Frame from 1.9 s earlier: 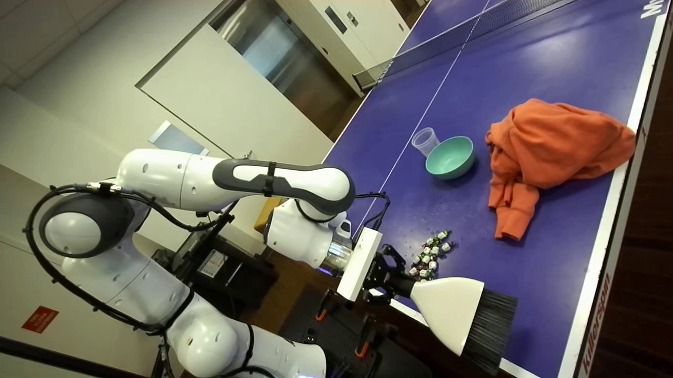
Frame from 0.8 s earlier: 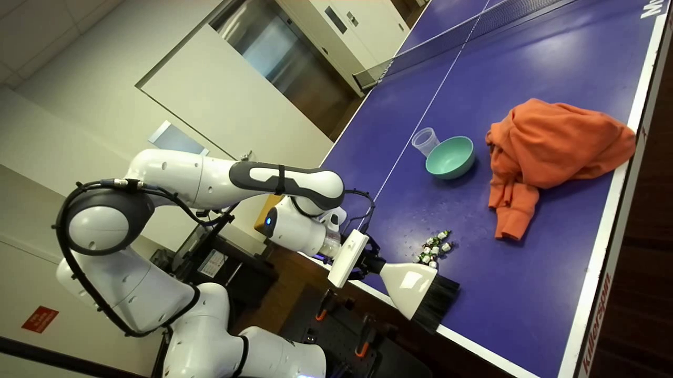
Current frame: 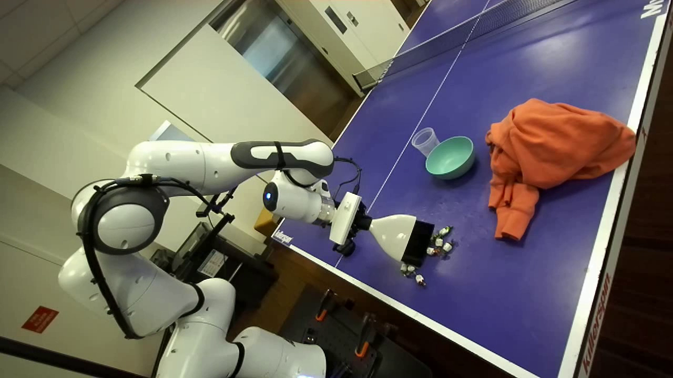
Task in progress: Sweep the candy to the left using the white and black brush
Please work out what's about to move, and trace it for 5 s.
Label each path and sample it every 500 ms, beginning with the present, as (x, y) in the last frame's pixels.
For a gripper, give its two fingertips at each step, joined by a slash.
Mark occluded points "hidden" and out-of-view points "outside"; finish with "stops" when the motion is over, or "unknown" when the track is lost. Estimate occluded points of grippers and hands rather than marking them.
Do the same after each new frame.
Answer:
white and black brush: (397, 237) (395, 234) (402, 242) (400, 250) (398, 258) (382, 239) (372, 228) (384, 227) (403, 229) (408, 231) (410, 233)
pile of wrapped candies: (427, 255) (425, 253) (425, 253) (424, 253) (424, 252) (418, 246) stops
gripper: (368, 218)/(364, 228) (363, 215)/(360, 226) (370, 223)/(366, 234) (376, 249)/(372, 259) (368, 242)/(364, 252) (352, 223)/(350, 233) (343, 217)/(342, 227) (353, 214)/(351, 225) (376, 214)/(375, 226) stops

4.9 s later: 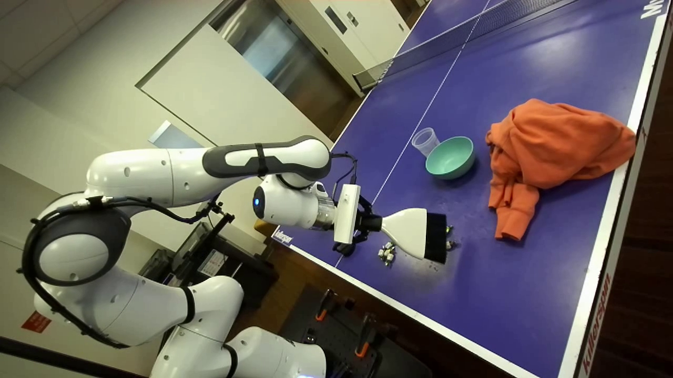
white and black brush: (408, 232) (419, 241) (426, 236) (425, 232) (412, 230) (394, 227) (374, 223) (378, 214) (386, 205) (439, 220) (466, 249)
pile of wrapped candies: (415, 243) (415, 243) (415, 243) (414, 243) (407, 244) (400, 245) (394, 245) stops
gripper: (377, 218)/(376, 229) (388, 226)/(387, 238) (394, 222)/(393, 234) (394, 219)/(393, 230) (383, 219)/(382, 229) (364, 218)/(363, 228) (345, 218)/(346, 227) (337, 220)/(338, 228) (352, 200)/(352, 210) (401, 205)/(401, 219) (426, 225)/(423, 239)

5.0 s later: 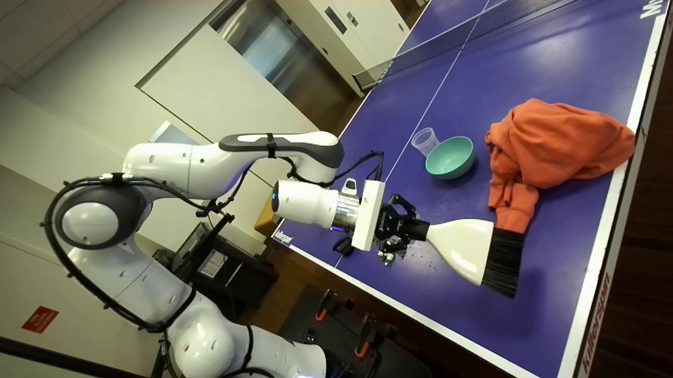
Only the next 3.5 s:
white and black brush: (466, 249) (445, 258) (455, 279) (466, 279) (475, 280) stops
gripper: (426, 225)/(423, 239) (412, 233)/(409, 245) (423, 252)/(418, 263) (432, 251)/(427, 262) (430, 224)/(421, 250) (408, 199)/(400, 229) (398, 194)/(387, 221) (374, 191)/(363, 216)

